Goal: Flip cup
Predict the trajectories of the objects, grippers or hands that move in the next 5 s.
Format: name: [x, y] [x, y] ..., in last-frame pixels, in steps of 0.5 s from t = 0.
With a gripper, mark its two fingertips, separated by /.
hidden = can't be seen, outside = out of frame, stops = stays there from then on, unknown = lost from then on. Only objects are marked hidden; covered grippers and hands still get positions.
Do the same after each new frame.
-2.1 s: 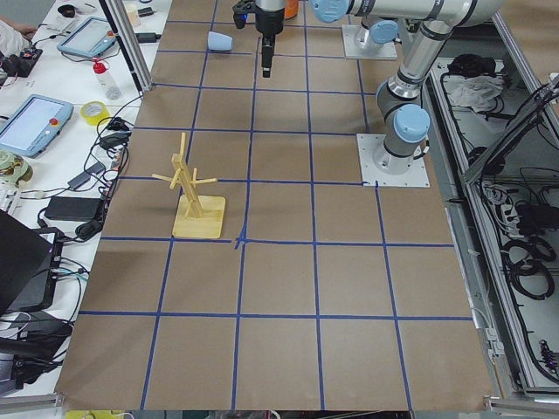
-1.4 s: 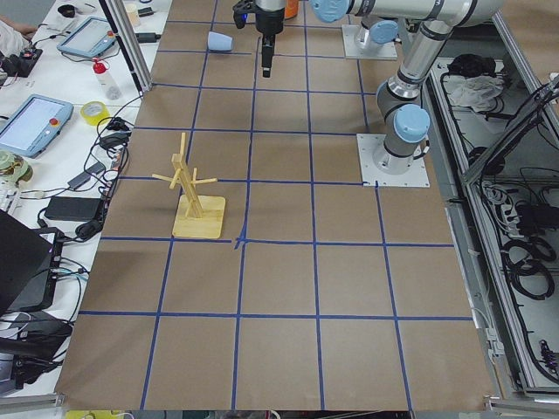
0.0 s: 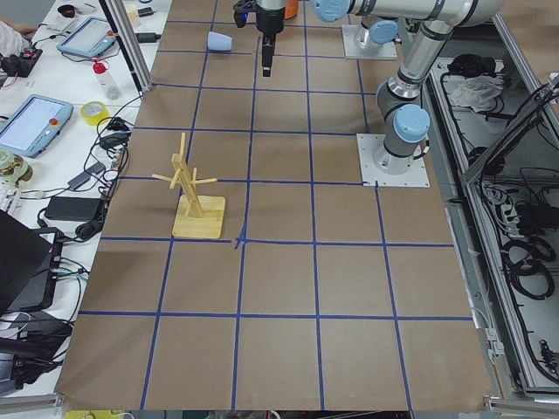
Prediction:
light blue cup: [220, 42] [220, 42] [220, 42] [220, 42] [219, 41] [219, 40] [219, 45] [222, 62] [228, 76] [238, 86] [244, 92]
robot's right gripper: outside [243, 7]/outside [230, 35]/[234, 24] [224, 45]/[228, 34] [220, 48]/[224, 38] [219, 47]/[222, 38] [219, 48]/[218, 39] [224, 64]/[214, 55] [236, 82]/[220, 76] [245, 92]/[229, 88] [252, 92]/[236, 89]

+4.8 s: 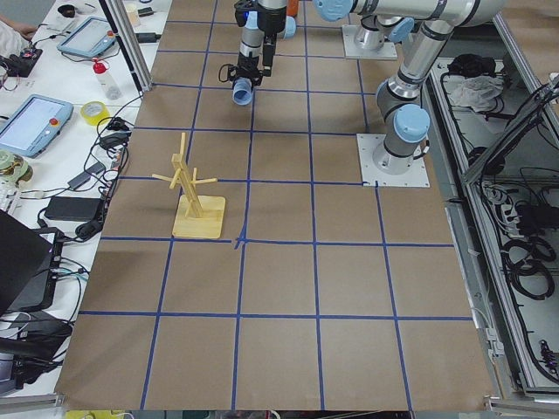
robot's left gripper: [267, 77]/[269, 61] [267, 77]/[269, 61] [267, 78]/[269, 61] [266, 76]/[268, 58] [256, 77]/[257, 54] [245, 86]/[245, 61] [241, 98]/[240, 75] [243, 102]/[240, 80] [244, 99]/[239, 78] [245, 98]/[240, 78] [243, 90]/[238, 74]
robot's right gripper: [250, 92]/[234, 89] [254, 91]/[237, 88] [254, 84]/[234, 80] [253, 55]/[232, 47] [253, 16]/[235, 4] outside outside outside stops

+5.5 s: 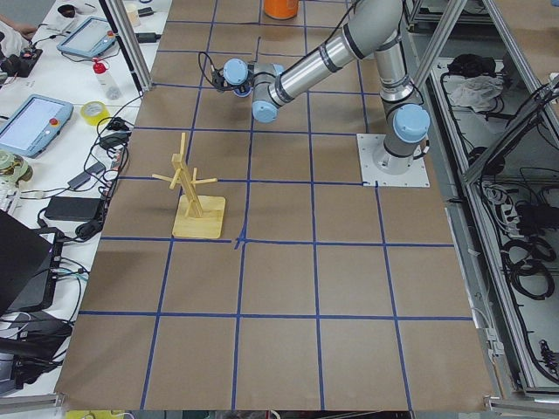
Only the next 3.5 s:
light blue cup: [242, 84] [235, 90] [228, 96] [223, 107] [220, 124] [218, 138] [218, 140] [218, 143]
robot's left gripper: [239, 78]/[239, 77] [230, 68]/[230, 67] [225, 74]/[225, 73] [221, 99]/[221, 99] [219, 119]/[219, 118] [220, 127]/[221, 127] [217, 132]/[217, 132] [215, 135]/[218, 126]

